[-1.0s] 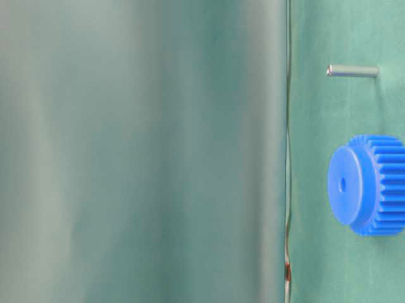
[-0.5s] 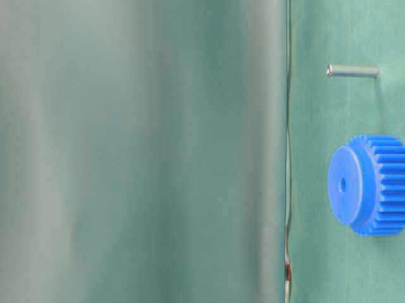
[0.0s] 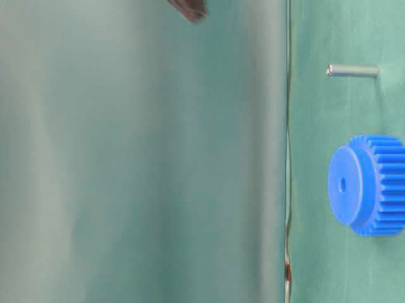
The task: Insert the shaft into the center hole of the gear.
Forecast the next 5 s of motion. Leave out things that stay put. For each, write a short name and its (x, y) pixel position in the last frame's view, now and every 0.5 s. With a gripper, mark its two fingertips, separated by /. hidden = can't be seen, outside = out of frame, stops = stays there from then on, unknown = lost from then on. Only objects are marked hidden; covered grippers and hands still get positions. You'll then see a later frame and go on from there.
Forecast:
metal shaft: (353, 71) (353, 71) (353, 71) (353, 71) (351, 72) (296, 83) (284, 157) (310, 186) (316, 190) (313, 184) (314, 183)
black gripper: (204, 16)/(196, 21) (296, 59)/(275, 64) (347, 70)/(321, 69) (344, 73)/(337, 72) (340, 74)/(334, 73) (284, 84)/(278, 83) (272, 159)/(266, 157) (298, 190)/(293, 187) (306, 194)/(300, 191) (301, 188)/(295, 186) (303, 187)/(297, 184)

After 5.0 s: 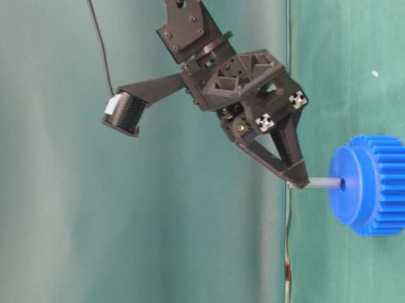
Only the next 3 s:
metal shaft: (314, 183) (313, 186) (316, 179) (323, 178) (331, 183) (327, 186) (325, 187)
black gripper: (303, 187)/(297, 184) (302, 190)/(296, 187) (305, 182)/(300, 179) (313, 181)/(307, 178) (320, 186)/(315, 184) (316, 190)/(311, 187) (315, 192)/(309, 189)

